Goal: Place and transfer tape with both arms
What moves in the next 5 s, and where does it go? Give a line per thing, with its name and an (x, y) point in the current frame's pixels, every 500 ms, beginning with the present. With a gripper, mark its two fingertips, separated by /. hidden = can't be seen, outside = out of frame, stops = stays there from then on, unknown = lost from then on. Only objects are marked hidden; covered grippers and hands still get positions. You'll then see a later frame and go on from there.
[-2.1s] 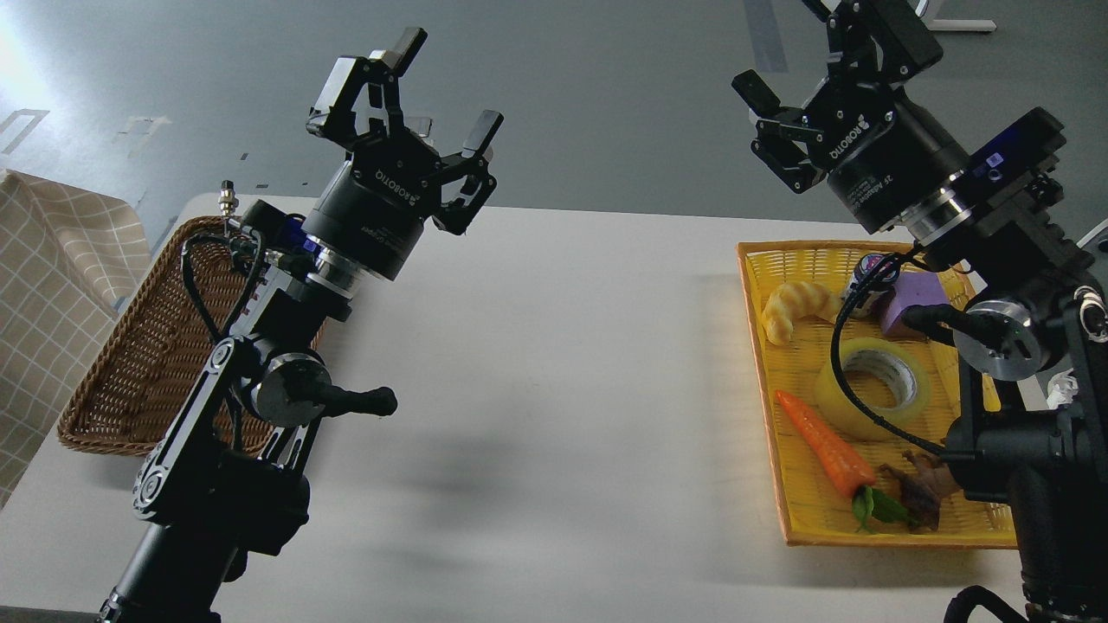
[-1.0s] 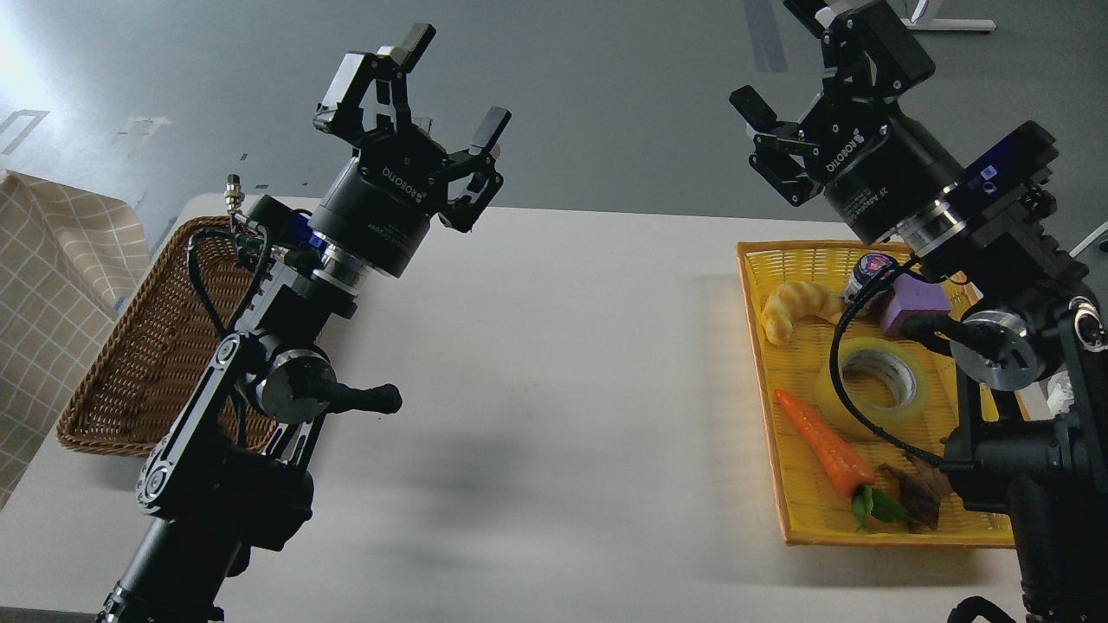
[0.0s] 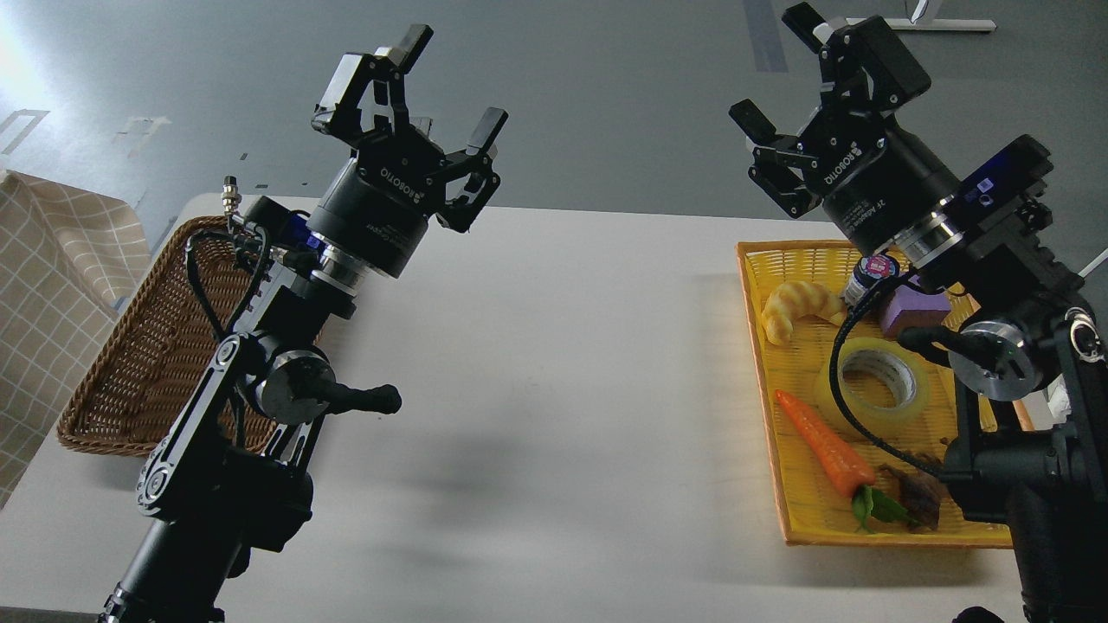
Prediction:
robot's left gripper: (422, 30)/(493, 106) (421, 31)/(492, 106) (423, 24)/(493, 101) (420, 20)/(492, 97) (419, 32)/(488, 108) (414, 42)/(480, 115) (412, 45)/(478, 118) (404, 45)/(471, 117) (398, 45)/(466, 117) (382, 39)/(452, 111) (382, 42)/(452, 113)
robot's right gripper: (794, 9)/(739, 99) (793, 11)/(739, 100) (792, 9)/(738, 99) (829, 26)/(794, 112) (949, 34)/(951, 107) (981, 151)/(1015, 197) (985, 200)/(1034, 227) (1025, 197)/(1064, 235) (954, 294)/(1022, 303) (896, 331)/(968, 322) (892, 343)/(961, 339)

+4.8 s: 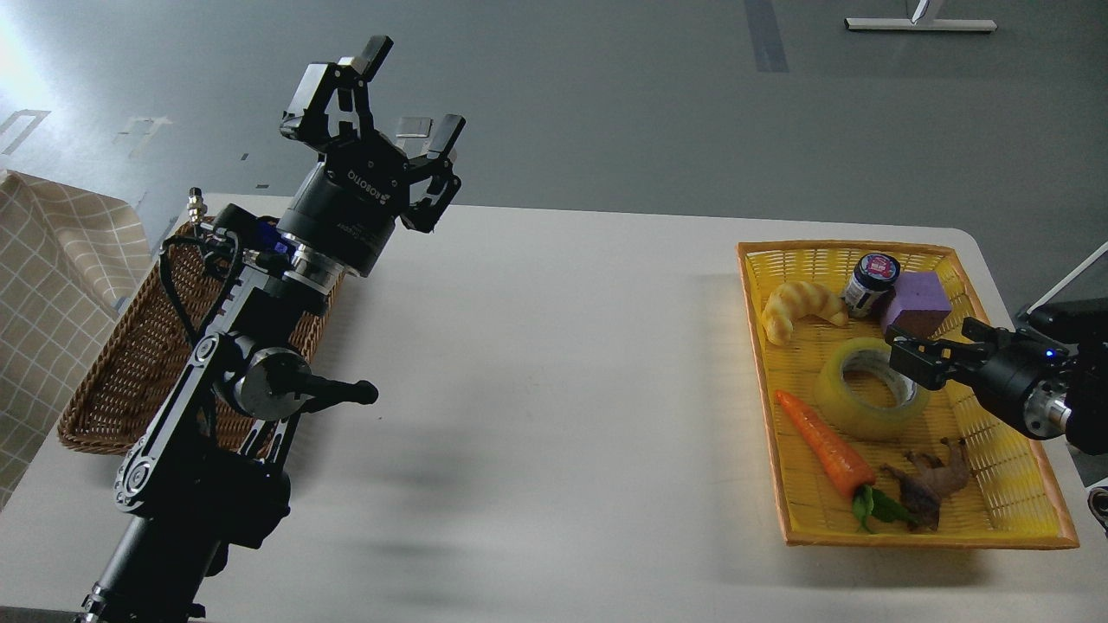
yellow tape roll: (871, 388) (871, 388) (871, 388) (871, 388) (871, 388) (868, 390) (873, 388) (899, 339) (880, 241) (710, 241) (641, 286)
robot's left gripper: (382, 41)/(451, 113) (382, 43)/(451, 115) (376, 44)/(445, 115) (374, 44)/(443, 115) (373, 49)/(441, 120) (368, 48)/(437, 118) (366, 52)/(435, 122) (367, 52)/(436, 122) (369, 53)/(438, 122) (362, 50)/(432, 119) (349, 47)/(421, 115)
robot's right gripper: (888, 333)/(957, 328) (888, 359)/(956, 357) (881, 369)/(949, 368) (877, 373)/(933, 374) (885, 373)/(925, 374) (892, 377)/(912, 378) (896, 379)/(905, 379) (956, 319)/(956, 319) (930, 237)/(930, 237) (713, 227)/(713, 227) (669, 272)/(669, 272)

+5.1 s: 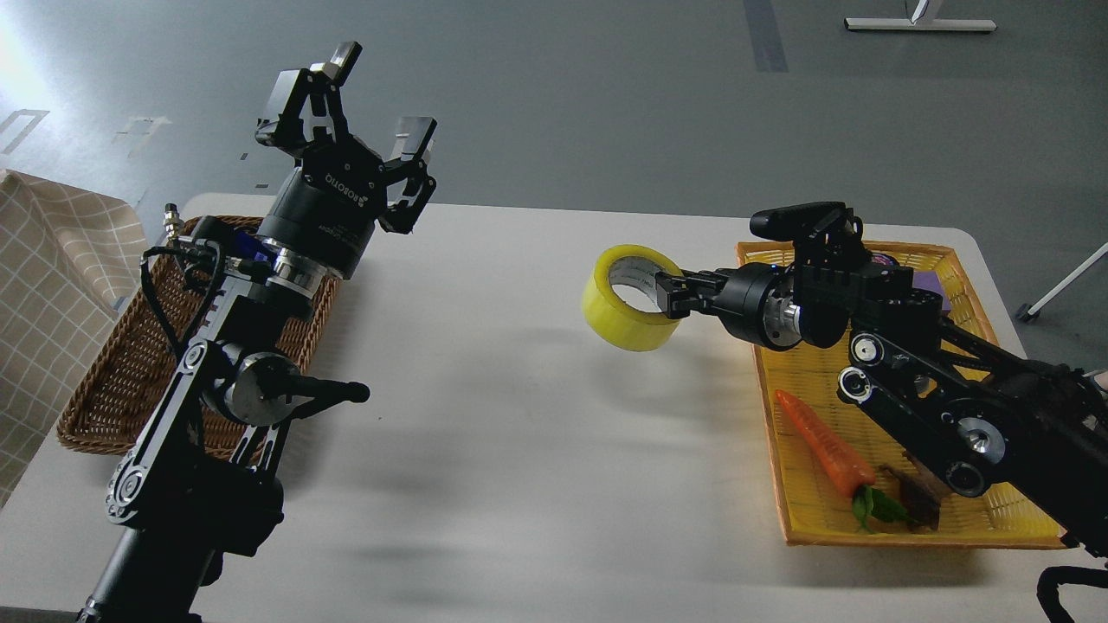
yellow tape roll: (634, 298) (594, 333) (567, 354) (554, 361) (559, 365) (577, 374) stops
robot's left gripper: (351, 47)/(422, 116) (347, 42)/(419, 112) (338, 35)/(412, 105) (326, 29)/(402, 100) (323, 29)/(400, 99) (319, 28)/(397, 98) (308, 36)/(386, 105) (310, 43)/(385, 111) (324, 70)/(394, 137) (344, 77)/(411, 143) (359, 52)/(425, 121)
robot's right gripper: (662, 282)/(662, 282) (610, 323)/(610, 323) (593, 335)/(593, 335) (579, 339)/(579, 339) (579, 345)/(579, 345) (571, 345)/(628, 331) (591, 172)/(656, 177) (629, 69)/(691, 94) outside/(720, 64) outside/(779, 34) outside/(778, 62)

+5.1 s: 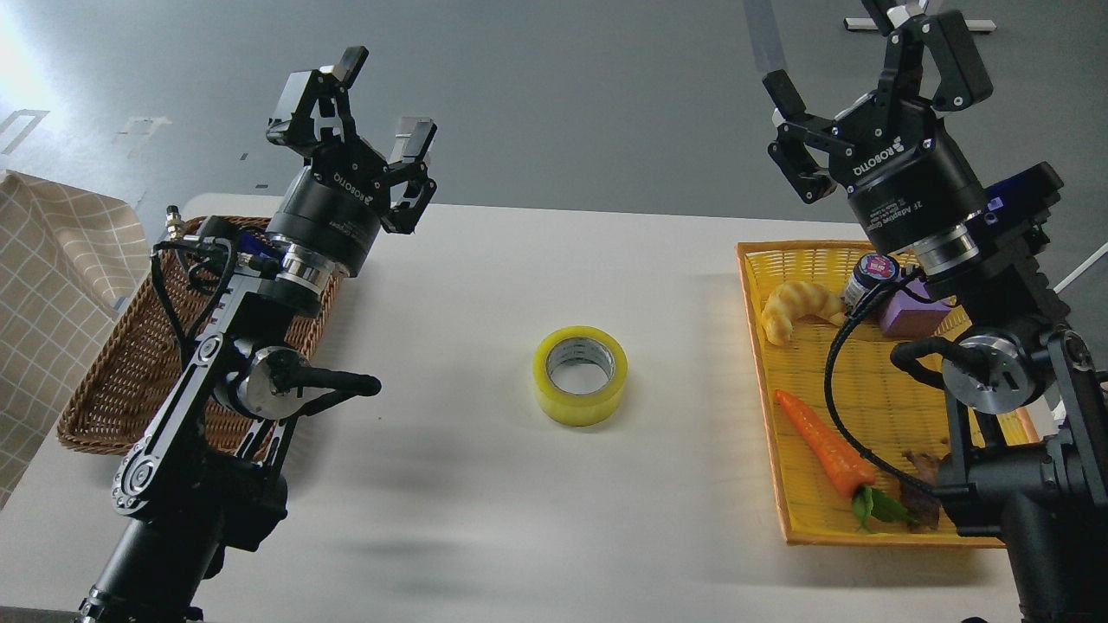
robot's left gripper: (358, 51)/(423, 120) (379, 61)/(442, 130) (390, 64)/(456, 131) (394, 49)/(462, 119) (378, 39)/(455, 106) (398, 26)/(469, 96) (582, 166)/(559, 199) (577, 266)/(518, 268) (563, 300)/(502, 294) (561, 335)/(501, 325) (564, 343)/(505, 332)
robot's right gripper: outside/(778, 67) (857, 20)/(771, 100) (855, 17)/(769, 98) (861, 17)/(775, 98) outside/(794, 78) (900, 1)/(798, 81) outside/(804, 65) outside/(830, 50) outside/(833, 51) outside/(833, 55) outside/(839, 73)

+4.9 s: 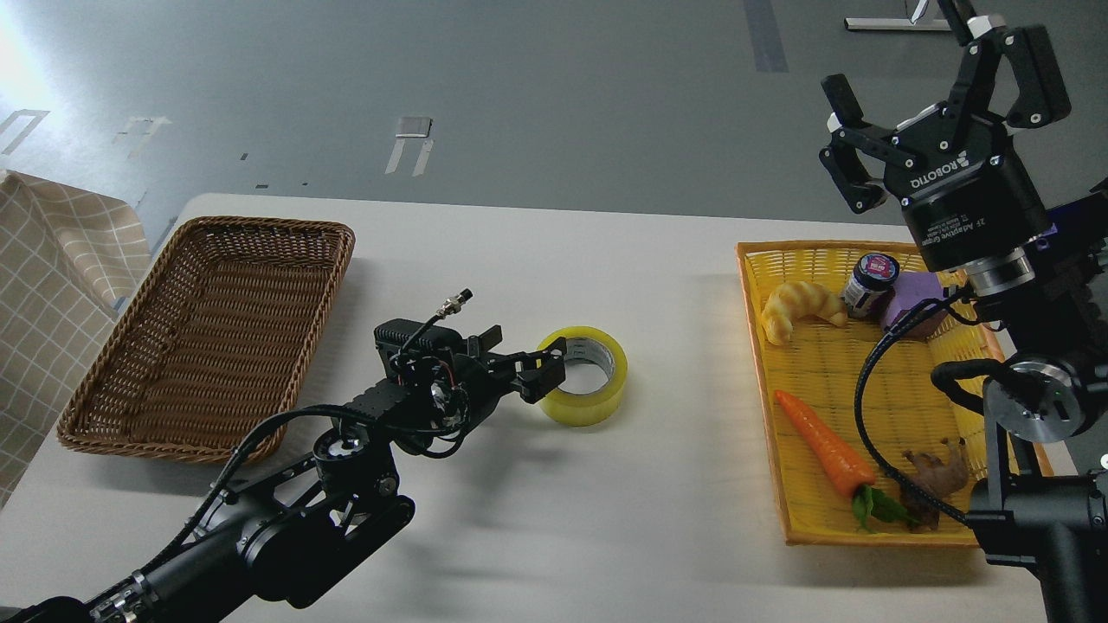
yellow tape roll: (580, 376) (580, 376) (580, 376) (575, 372) (580, 353) (533, 300) (401, 222) (290, 230) (229, 268) (213, 298) (203, 316)
robot's left gripper: (562, 344)/(503, 333) (579, 348)/(520, 333) (593, 359)/(550, 345) (557, 349)/(553, 347) (557, 330)/(555, 329) (523, 287)/(521, 286) (383, 189)/(381, 187) (262, 206)/(259, 204) (204, 238)/(200, 236) (173, 277)/(168, 275) (173, 295)/(163, 292)
robot's right gripper: outside/(838, 70) outside/(846, 77) (974, 15)/(865, 92) (983, 18)/(873, 95) (977, 29)/(870, 104) (976, 29)/(869, 104) (968, 23)/(861, 99) (964, 29)/(858, 105) (957, 35)/(853, 111) (947, 48)/(848, 122) (943, 56)/(845, 130)

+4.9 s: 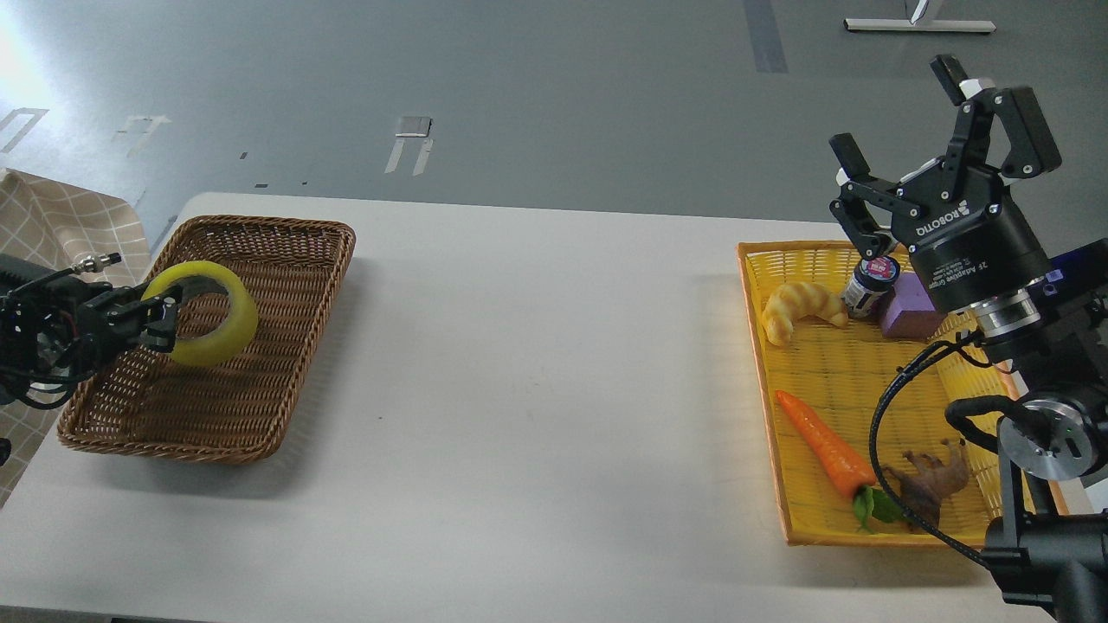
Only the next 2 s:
yellow tape roll: (201, 313) (211, 327) (222, 331) stops
robot's left gripper: (172, 291)/(164, 289) (198, 312)/(161, 301) (211, 306)/(154, 289) (224, 178)/(175, 196) (248, 25)/(279, 92)

